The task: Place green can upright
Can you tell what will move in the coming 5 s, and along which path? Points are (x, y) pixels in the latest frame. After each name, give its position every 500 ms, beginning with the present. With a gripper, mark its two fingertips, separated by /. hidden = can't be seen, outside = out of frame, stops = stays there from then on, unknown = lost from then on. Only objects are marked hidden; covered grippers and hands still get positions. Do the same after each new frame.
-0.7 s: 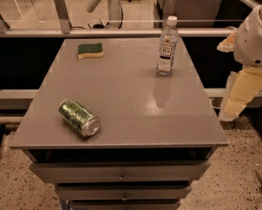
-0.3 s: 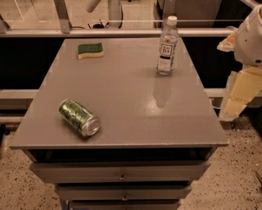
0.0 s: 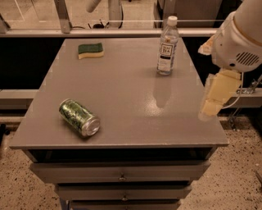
green can: (79, 118) (79, 118) (79, 118) (79, 118) (79, 118) (79, 118) (82, 115) (87, 109) (93, 96) (98, 81) (98, 77)
robot gripper: (205, 118)/(200, 51) (151, 120)/(157, 56) (115, 122)/(130, 63) (89, 125)/(111, 71) (63, 127)/(93, 79) (59, 128)/(97, 85) (63, 126)/(97, 93) (72, 120)/(94, 97) (79, 105)/(96, 87) (82, 88)/(97, 72) (83, 82)/(96, 67)

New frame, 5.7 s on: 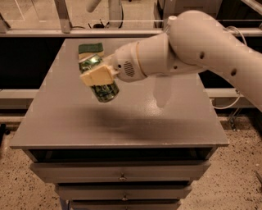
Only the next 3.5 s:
green can: (99, 78) (117, 84) (115, 84) (114, 87) (115, 93) (120, 98) (122, 99) (122, 100)
robot gripper: (83, 79)/(96, 64) (103, 87)/(113, 70) (100, 87)/(111, 70) (102, 94)/(110, 72) (105, 101)/(112, 78) (110, 105)/(116, 84) (113, 105)/(120, 84) (116, 118)/(120, 80)

